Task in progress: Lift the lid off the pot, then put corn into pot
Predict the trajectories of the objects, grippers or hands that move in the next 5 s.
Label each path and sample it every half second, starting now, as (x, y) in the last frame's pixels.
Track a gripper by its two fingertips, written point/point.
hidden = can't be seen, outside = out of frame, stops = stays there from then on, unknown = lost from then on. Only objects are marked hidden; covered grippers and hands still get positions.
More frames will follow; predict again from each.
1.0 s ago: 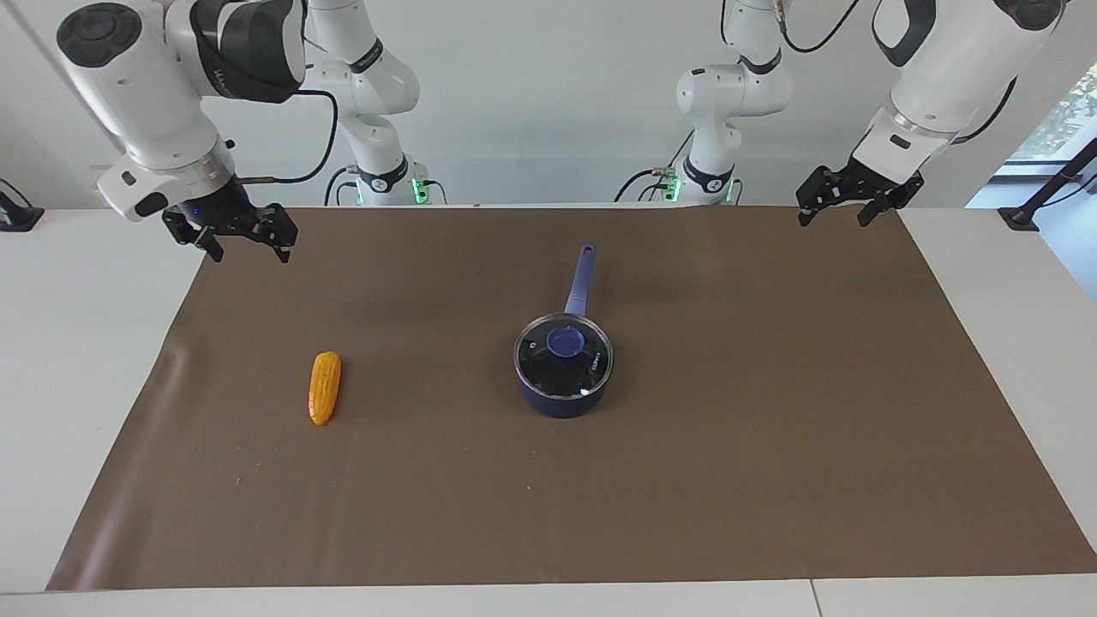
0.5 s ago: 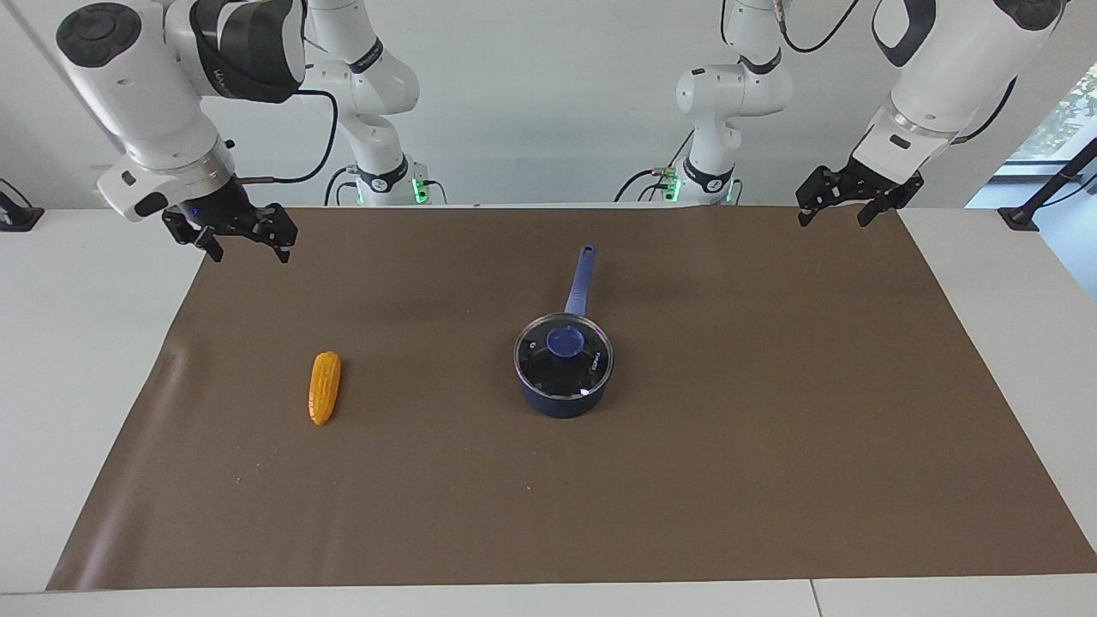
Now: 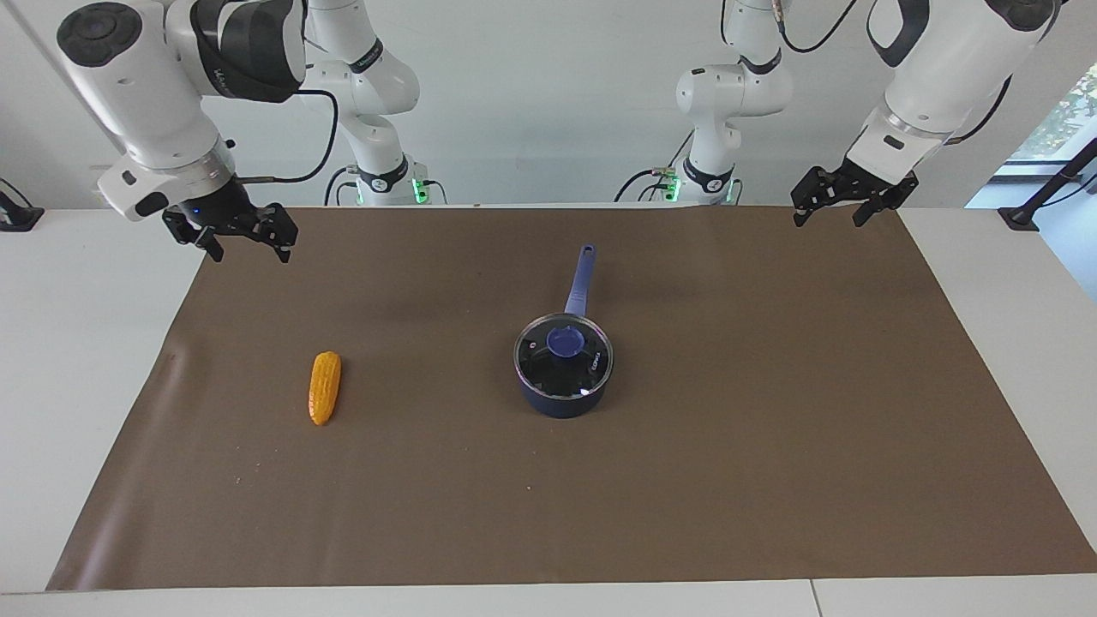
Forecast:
glass lid with blue knob: (564, 355) (564, 355) (564, 355) (564, 355) (564, 355) (564, 355) (564, 355) (564, 355) (577, 348) (657, 319) (798, 323)
yellow corn cob: (324, 387) (324, 387) (324, 387) (324, 387) (325, 387) (329, 387) (346, 387) (351, 389) (353, 389) (377, 384) (491, 357)
robot's left gripper: (752, 232)/(808, 231) (599, 308)/(652, 305) (557, 330)/(609, 328) (544, 342)/(594, 336) (538, 345)/(587, 340) (540, 346)/(587, 340) (540, 346)/(587, 340) (545, 346)/(580, 342) (545, 341)/(581, 337) (678, 294)/(717, 287) (853, 324)/(888, 322)
robot's right gripper: (225, 268)/(287, 269) (303, 346)/(347, 343) (300, 367)/(340, 365) (302, 378)/(340, 376) (305, 377)/(338, 376) (314, 375)/(335, 374) (337, 372)/(360, 369) (338, 374)/(360, 371) (338, 374)/(360, 371) (369, 368)/(392, 365) (529, 337)/(552, 335)

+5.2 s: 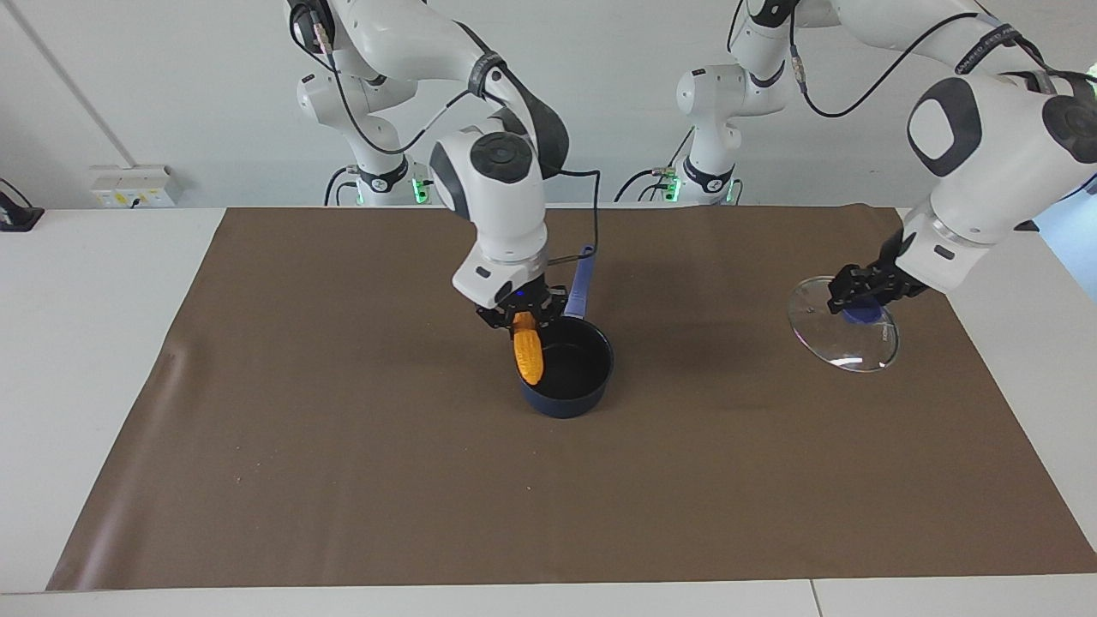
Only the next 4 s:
glass lid with blue knob: (843, 324) (835, 359) (818, 362) stops
yellow corn cob: (528, 348) (551, 359) (559, 367) stops
robot's left gripper: (849, 340)/(882, 338) (821, 353)/(853, 352) (811, 353)/(842, 353) (808, 353)/(847, 353) (829, 326)/(882, 329) (839, 240)/(897, 239) (818, 239)/(871, 237) stops
robot's right gripper: (543, 340)/(565, 338) (540, 351)/(561, 349) (545, 359)/(566, 357) (489, 363)/(541, 361) (287, 330)/(352, 329) (244, 270)/(308, 271) (242, 259)/(305, 259) (244, 266)/(305, 266) (232, 265)/(292, 266)

